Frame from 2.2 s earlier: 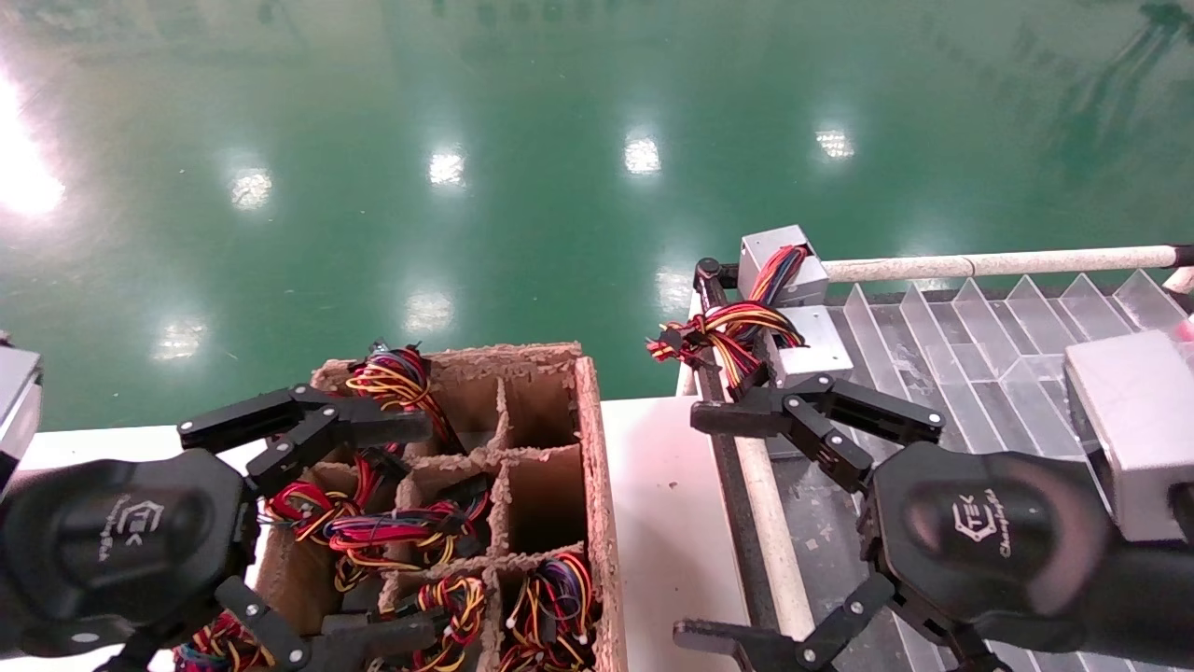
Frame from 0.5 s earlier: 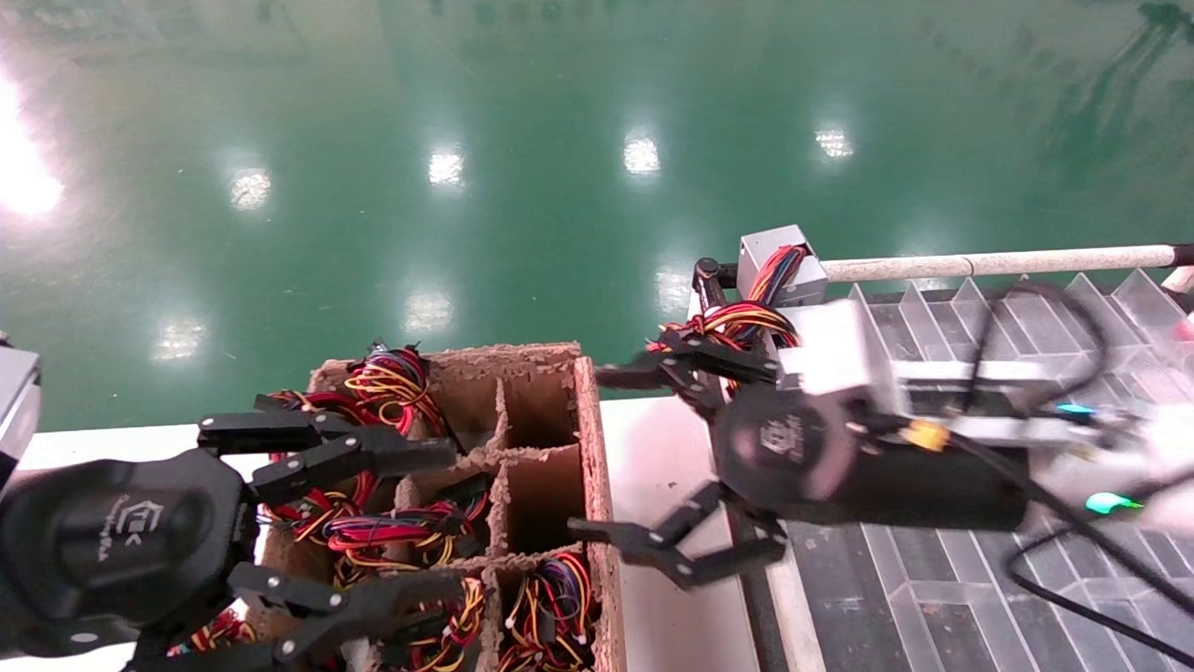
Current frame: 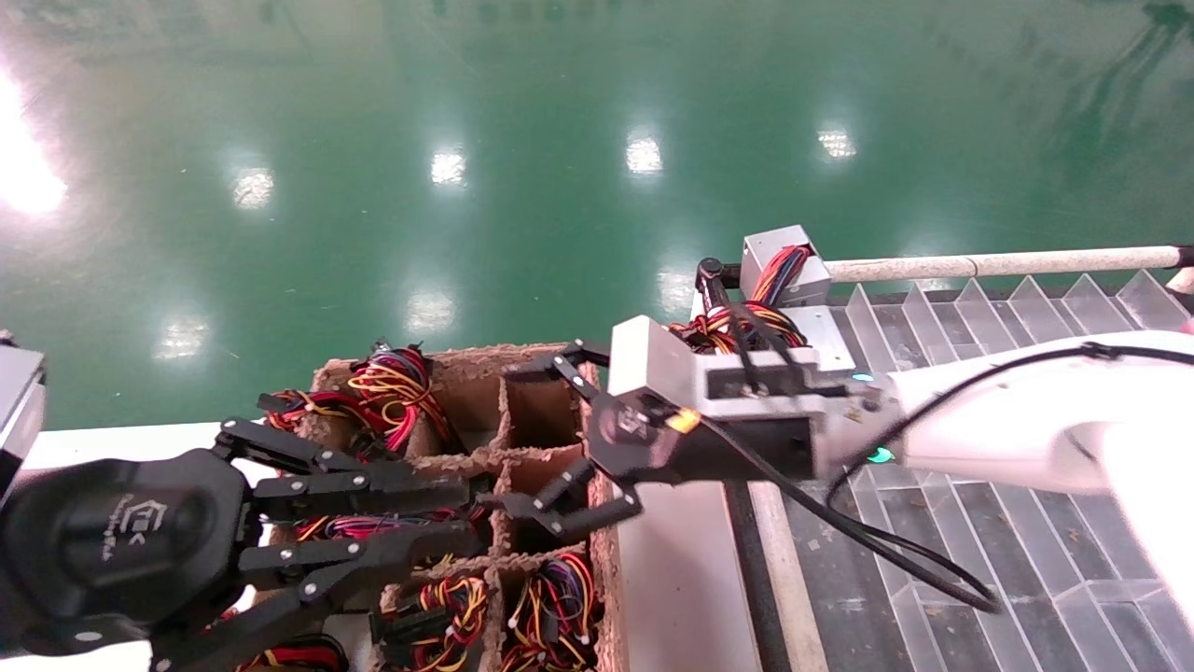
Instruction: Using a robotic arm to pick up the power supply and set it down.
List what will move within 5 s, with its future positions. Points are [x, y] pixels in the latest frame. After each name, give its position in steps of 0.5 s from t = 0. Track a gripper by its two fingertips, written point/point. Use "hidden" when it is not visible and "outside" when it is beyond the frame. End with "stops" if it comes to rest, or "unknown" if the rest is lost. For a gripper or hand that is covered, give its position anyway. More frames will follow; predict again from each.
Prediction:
grey power supply with coloured cables: [422, 409] [422, 409] [422, 409] [422, 409] [422, 409] [429, 380] [408, 320] [500, 267] [689, 284] [780, 328] [798, 361]
robot's right gripper: [512, 470]/[532, 375] [477, 393]/[506, 318] [434, 391]/[458, 333] [405, 385]/[416, 361] [406, 367]/[409, 361] [400, 282]/[403, 279] [380, 130]/[383, 125] outside outside [949, 138]/[952, 133] [990, 236]/[993, 232]

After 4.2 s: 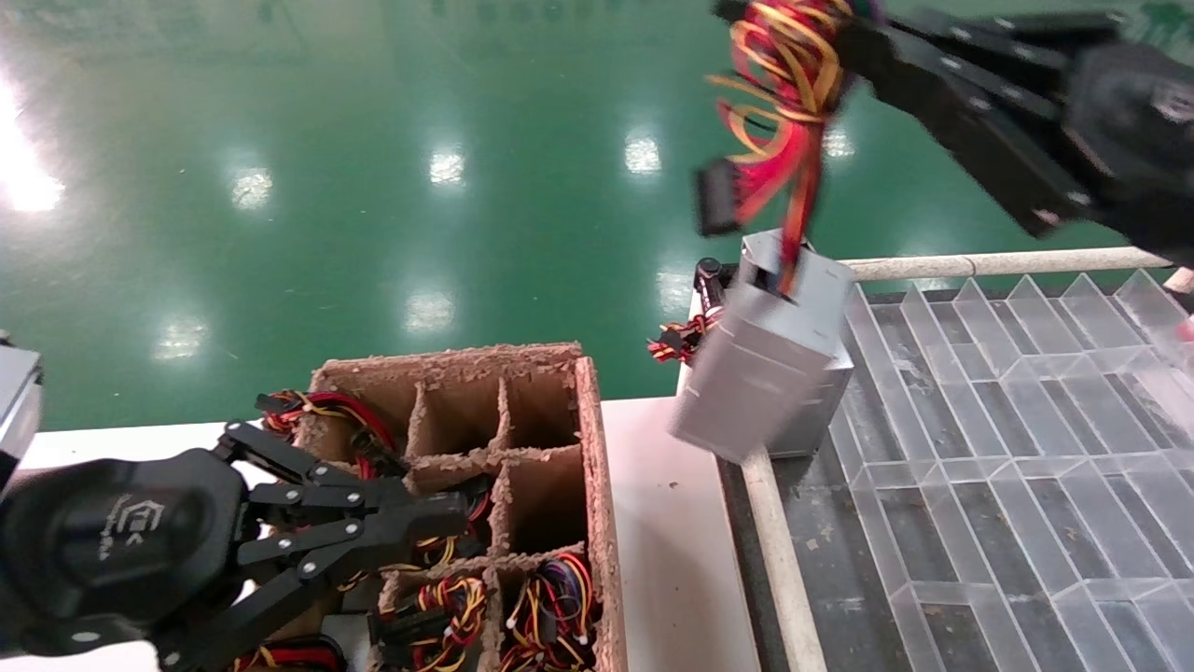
grey power supply with coloured cables: [769, 308] [787, 341] [805, 374] [823, 407] [823, 399] [832, 393] [836, 397] [833, 405] [831, 413] stops
robot's right gripper: [874, 44]/[877, 38] [976, 188]/[979, 184] [971, 257]/[974, 254] [902, 274]/[905, 270] [885, 264]/[888, 260] [897, 249]/[900, 245] [912, 244]/[915, 241] [888, 262]/[891, 259] [888, 261]/[899, 251] [872, 254]/[904, 223] [831, 280]/[870, 224]

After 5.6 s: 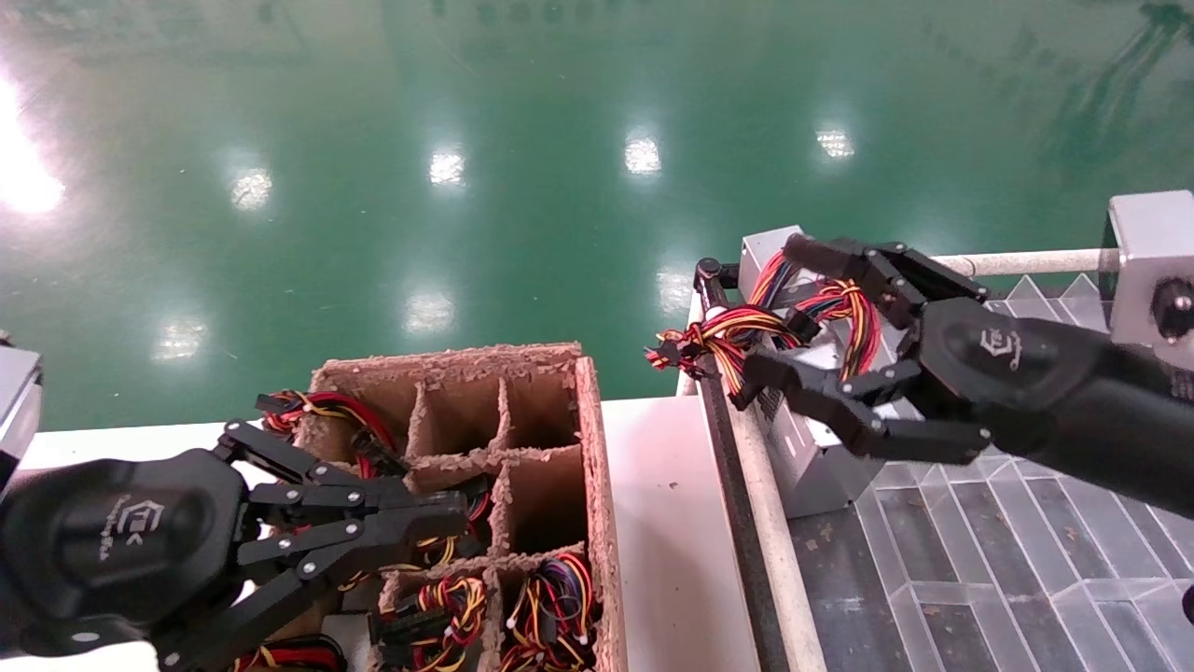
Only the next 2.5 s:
robot's left gripper: [434, 526]/[434, 517] [433, 536]/[433, 507] [425, 573]/[423, 477] [407, 609]/[406, 453] [398, 622]/[399, 446] [398, 622]/[399, 445]
robot's right gripper: [781, 357]/[810, 270] [748, 456]/[765, 337] [725, 583]/[731, 425] [721, 622]/[725, 454] [722, 612]/[726, 446] [722, 608]/[727, 444]

